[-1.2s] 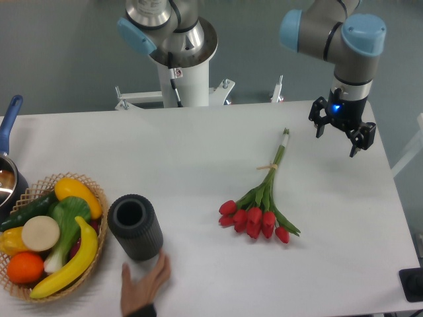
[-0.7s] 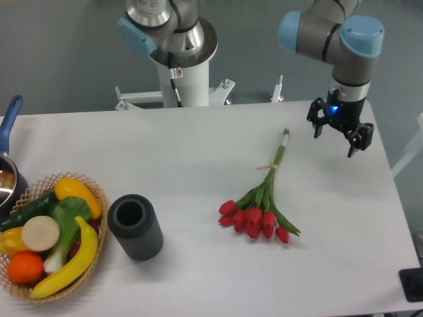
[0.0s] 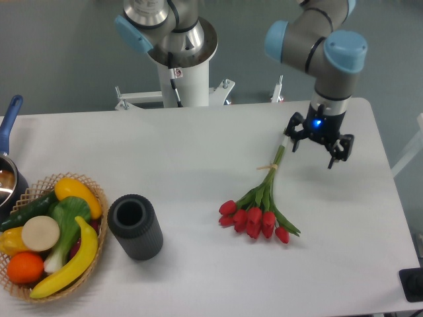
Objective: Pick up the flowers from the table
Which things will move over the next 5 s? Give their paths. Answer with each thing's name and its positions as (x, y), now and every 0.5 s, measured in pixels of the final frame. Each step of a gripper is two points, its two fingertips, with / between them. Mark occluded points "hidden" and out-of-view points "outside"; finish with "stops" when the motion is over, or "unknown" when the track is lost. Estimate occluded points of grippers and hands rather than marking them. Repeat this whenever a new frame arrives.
bunch of red tulips: (262, 197) (262, 197) (262, 197) (262, 197) (262, 197) (263, 197) (264, 198) (265, 199) (263, 196) (252, 181) (225, 170)
gripper: (330, 165)/(297, 151) (302, 183)/(270, 169) (287, 194)/(255, 180) (282, 199)/(251, 185) (279, 202)/(249, 188) (276, 204)/(249, 191) (267, 204)/(255, 198) (268, 202)/(258, 197) (276, 194)/(264, 189) (263, 179)/(248, 175) (236, 181)/(219, 173)

